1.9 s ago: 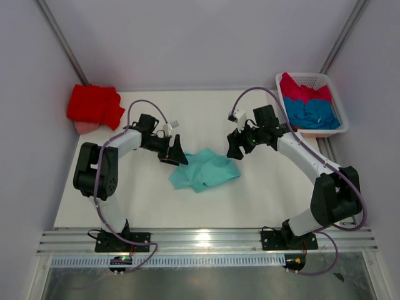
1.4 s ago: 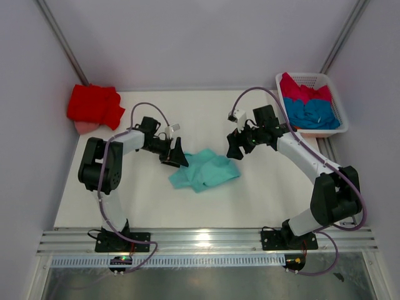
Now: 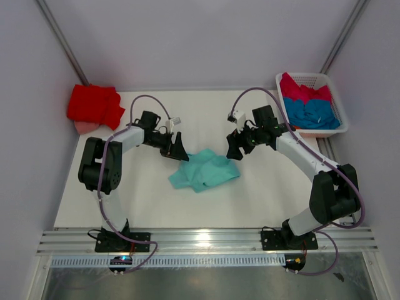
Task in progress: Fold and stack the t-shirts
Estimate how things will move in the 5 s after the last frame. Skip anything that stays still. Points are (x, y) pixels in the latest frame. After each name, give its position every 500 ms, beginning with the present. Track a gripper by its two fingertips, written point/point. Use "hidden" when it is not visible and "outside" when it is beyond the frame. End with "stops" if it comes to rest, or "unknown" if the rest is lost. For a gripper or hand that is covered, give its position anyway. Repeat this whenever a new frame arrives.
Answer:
turquoise t-shirt: (204, 170) (204, 170) (204, 170) (204, 170) (204, 170) (204, 170) (204, 170) (203, 170) (201, 166) (186, 149) (170, 127)
robot's left gripper: (181, 159)/(189, 159) (182, 159)/(189, 159) (181, 160)/(189, 161) (182, 162)/(189, 162) (185, 163)/(186, 163) (184, 164)/(186, 164) (183, 162)/(186, 162) (184, 163)/(184, 163) (182, 150)/(182, 150) (175, 102)/(175, 102) (156, 66)/(156, 66)

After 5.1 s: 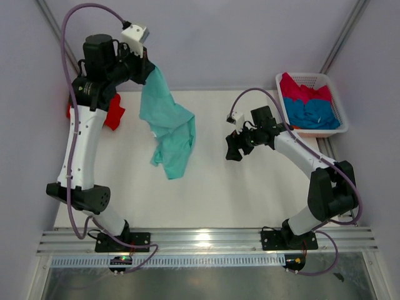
turquoise t-shirt: (168, 124) (157, 120) (154, 135) (167, 163) (167, 165) (171, 163) (190, 144) (213, 130) (208, 157) (206, 162) (204, 164)
robot's left gripper: (154, 66)/(154, 66) (141, 48)/(142, 49) (144, 78)/(144, 78) (161, 116)/(161, 116) (162, 119)/(162, 120) (161, 119)/(161, 119) (159, 119)/(159, 119) (158, 115)/(159, 115) (159, 115)/(159, 115) (160, 117)/(160, 117) (160, 123)/(160, 124)
robot's right gripper: (227, 158)/(235, 148) (226, 159)/(234, 150) (214, 149)/(221, 141) (194, 160)/(195, 151) (190, 180)/(187, 172) (188, 182)/(188, 182) (209, 127)/(209, 127) (229, 102)/(229, 102) (209, 164)/(213, 156) (231, 151)/(243, 143) (249, 153)/(263, 149)

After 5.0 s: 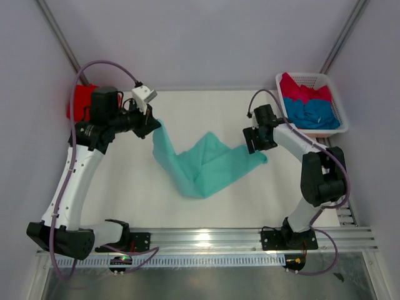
turquoise t-shirt: (204, 164) (204, 164) (204, 164) (204, 164) (204, 164) (204, 165) (203, 165) (203, 165) (203, 161) (201, 119) (178, 101)
robot's left gripper: (160, 124)/(160, 124) (160, 124)/(160, 125) (160, 124)/(161, 124) (161, 124)/(161, 124) (161, 124)/(162, 124) (161, 124)/(162, 124) (162, 125)/(162, 125) (162, 126)/(162, 126) (157, 121)/(157, 121) (117, 84)/(117, 84) (75, 63)/(75, 63)
robot's right gripper: (251, 153)/(265, 149) (262, 153)/(276, 150) (259, 161)/(273, 160) (259, 166)/(273, 165) (259, 167)/(272, 166) (259, 163)/(271, 162) (261, 162)/(270, 161) (265, 163)/(266, 163) (268, 152)/(268, 152) (284, 101)/(284, 101) (305, 72)/(305, 71)

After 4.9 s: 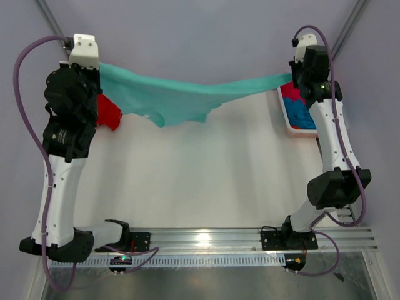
turquoise t-shirt: (176, 97) (184, 113) (196, 138) (204, 101) (203, 115) (204, 150) (205, 173) stops
robot's left gripper: (84, 65)/(84, 65) (73, 71)/(74, 71) (109, 82)/(110, 82) (130, 66)/(130, 66) (137, 84)/(137, 84) (147, 148)/(147, 149) (152, 151)/(152, 151) (156, 154)/(156, 155) stops
robot's right gripper: (301, 75)/(301, 75) (322, 66)/(323, 66) (302, 84)/(303, 84) (287, 59)/(287, 59) (281, 97)/(282, 97) (265, 168)/(272, 164) (254, 164)/(262, 156) (222, 159)/(227, 149) (204, 146)/(211, 136) (197, 143)/(204, 133) (194, 152)/(200, 143)

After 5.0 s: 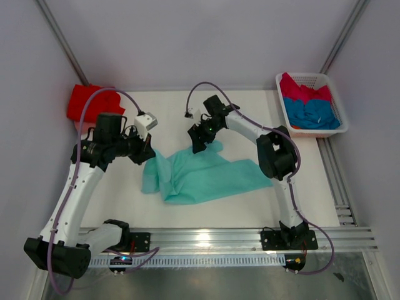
turquoise t-shirt: (205, 174) (205, 174) (204, 169) (201, 137) (197, 108) (194, 98) (203, 89) (211, 95) (213, 106) (219, 130) (229, 169)
robot's left gripper: (155, 154)/(155, 154) (155, 154)/(155, 154) (151, 149)/(151, 149) (117, 104)/(118, 104) (108, 76)/(108, 76) (113, 52)/(113, 52) (107, 43)/(107, 43) (99, 51)/(99, 51) (100, 61)/(101, 61) (94, 98)/(94, 99) (98, 152)/(99, 152)
robot's right gripper: (194, 152)/(200, 143) (197, 150)/(198, 149) (202, 143)/(203, 143) (225, 80)/(225, 80) (255, 62)/(255, 62) (268, 55)/(269, 55) (304, 34)/(304, 34) (326, 42)/(327, 42) (327, 51)/(328, 51) (366, 84)/(367, 84) (363, 124)/(364, 124)

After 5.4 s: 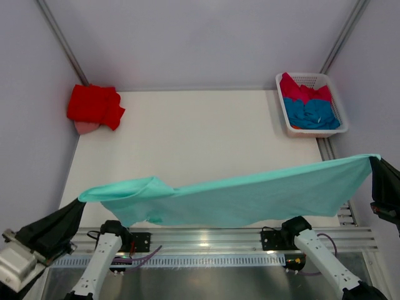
turquoise t-shirt: (238, 196) (221, 240) (207, 221) (195, 169) (192, 153) (197, 153) (200, 149) (203, 145) (206, 141) stops
robot's left gripper: (89, 188)/(90, 188) (88, 251)/(88, 251) (67, 148)/(68, 148) (107, 94)/(107, 94) (126, 102)/(127, 103) (136, 105)/(137, 105) (141, 103)/(141, 103) (144, 89)/(145, 89) (153, 96)/(154, 96) (156, 94)/(157, 94) (157, 97)/(158, 97)
robot's right gripper: (373, 149)/(374, 149) (380, 192)/(381, 192) (355, 143)/(356, 143) (299, 115)/(299, 115) (281, 120)/(281, 120) (268, 106)/(268, 106) (259, 97)/(260, 97) (257, 86)/(257, 86) (257, 88)/(257, 88) (258, 86)/(258, 86) (258, 91)/(258, 91)

